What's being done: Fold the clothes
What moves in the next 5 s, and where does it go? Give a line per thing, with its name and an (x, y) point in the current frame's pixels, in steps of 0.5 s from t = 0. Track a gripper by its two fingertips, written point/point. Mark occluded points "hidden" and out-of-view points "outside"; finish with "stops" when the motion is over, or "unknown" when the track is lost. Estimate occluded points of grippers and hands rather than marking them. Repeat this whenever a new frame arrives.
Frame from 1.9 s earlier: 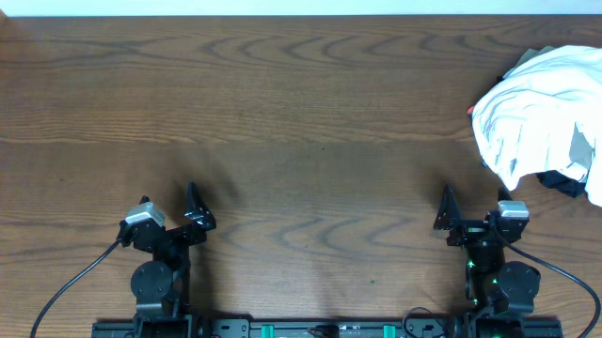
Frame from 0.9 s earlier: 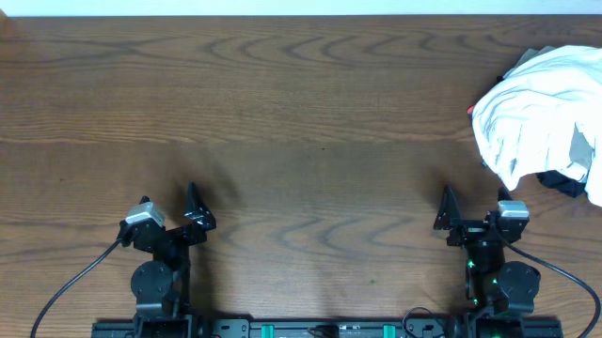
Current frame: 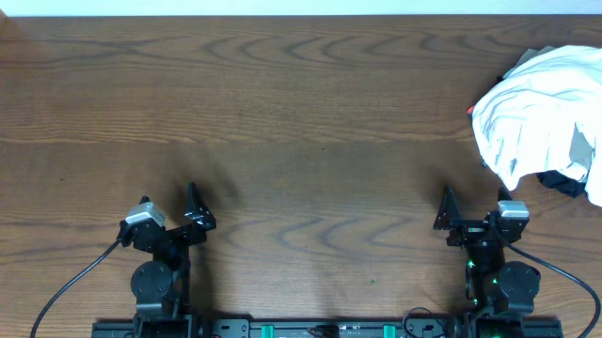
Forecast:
robot's right gripper: (447, 186)/(497, 188) (447, 186)/(497, 188) (444, 186)/(492, 187) (416, 202)/(448, 183) (460, 159)/(510, 168) (514, 134)/(561, 159) (577, 139)/outside (568, 127)/(598, 160) (559, 118)/(586, 152) (600, 114)/outside (599, 115)/outside

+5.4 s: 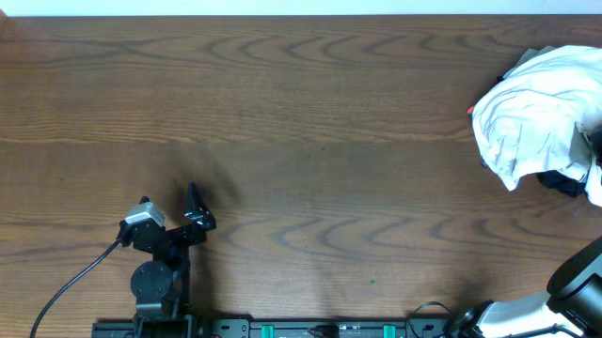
white T-shirt with black lettering: (546, 115) (546, 115) (546, 114) (545, 111) (541, 114) (538, 114) (537, 113) (530, 115) (522, 116) stops
robot's right gripper: outside (599, 128)/outside outside outside outside (586, 129)/outside (576, 145)/(580, 149) (557, 100)/(560, 102) (530, 92)/(535, 96) (523, 117)/(538, 126) (526, 124)/(526, 124)

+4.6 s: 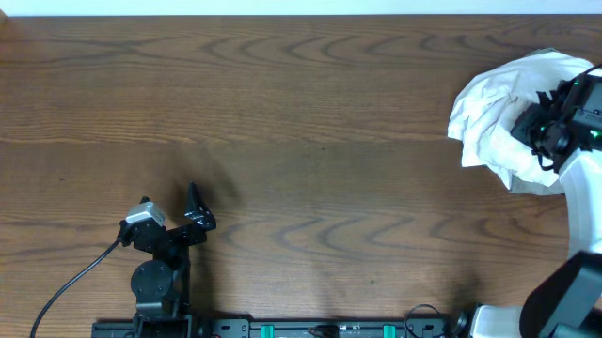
white T-shirt with black lettering: (522, 116) (522, 116) (497, 113) (424, 113) (364, 133) (315, 148) stops
robot's right gripper: (519, 120)/(534, 129) (525, 124)/(525, 124) (502, 84)/(502, 84) (368, 91)/(368, 91) (262, 140)/(267, 139) (272, 158)/(296, 153) (323, 138)/(348, 138) (310, 161)/(330, 161) (300, 165)/(319, 165) (316, 155)/(337, 158) (304, 163)/(324, 165)

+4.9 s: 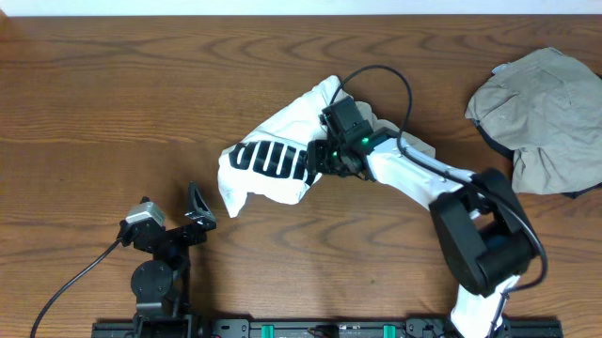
white T-shirt with black lettering: (315, 148) (315, 148) (310, 146) (304, 150) (298, 154) (294, 155) (293, 153) stops
robot's right gripper: (305, 163)/(325, 165) (311, 162)/(314, 162) (283, 123)/(283, 123) (226, 127)/(226, 127) (222, 120)/(237, 117) (278, 110)/(292, 111) (340, 147)/(362, 147) (346, 148)/(370, 146) (345, 139)/(365, 139) (353, 141)/(354, 141) (355, 103)/(355, 103)

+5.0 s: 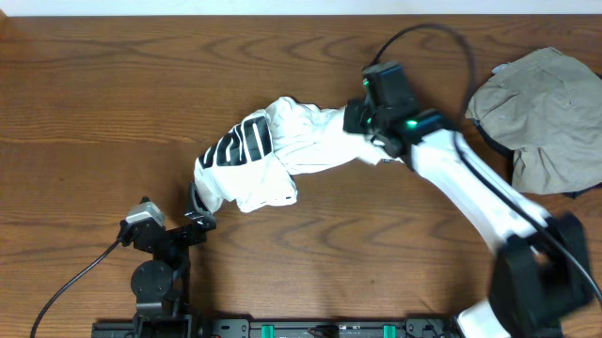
white T-shirt with black lettering: (293, 150) (321, 128) (316, 134) (311, 140) stops
robot's left gripper: (151, 198)/(194, 185) (151, 198)/(194, 185) (151, 198)/(194, 185) (151, 198)/(194, 185) (170, 191)/(211, 185) (206, 184)/(246, 200) (195, 185)/(239, 184) (198, 199)/(238, 191) (198, 195)/(234, 187) (199, 199)/(234, 190) (201, 202)/(225, 195)
robot's right gripper: (355, 103)/(355, 103) (414, 35)/(414, 35) (418, 56)/(444, 64) (426, 92)/(476, 103) (400, 155)/(446, 164) (391, 162)/(437, 171) stops

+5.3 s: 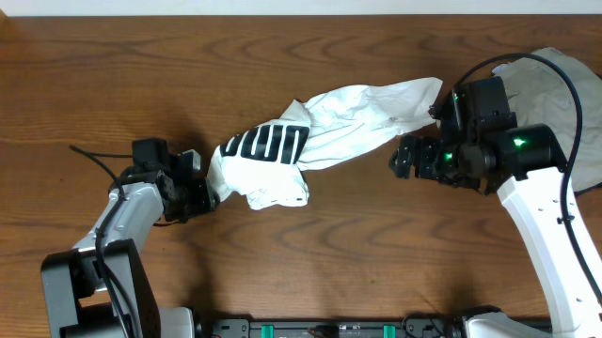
white T-shirt with black lettering: (311, 140) (313, 139) (307, 139) (266, 154) (256, 162) (256, 164) (256, 164) (256, 164) (256, 164) (257, 165) (262, 167)
robot's left gripper: (207, 200)/(218, 197) (223, 196)/(224, 196) (210, 145)/(210, 145) (178, 133)/(179, 132) (170, 143)/(170, 143) (167, 153)/(168, 152) (166, 157)/(167, 156) (166, 157)/(167, 156) (166, 157)/(167, 156) (166, 159)/(167, 158) (168, 162)/(169, 161)
robot's right gripper: (391, 162)/(437, 170) (391, 161)/(437, 170) (391, 166)/(438, 175) (347, 188)/(390, 189) (322, 180)/(365, 181) (330, 163)/(371, 163) (331, 159)/(371, 153) (331, 158)/(362, 152) (331, 159)/(357, 154) (337, 159)/(348, 158) (356, 169)/(356, 169)

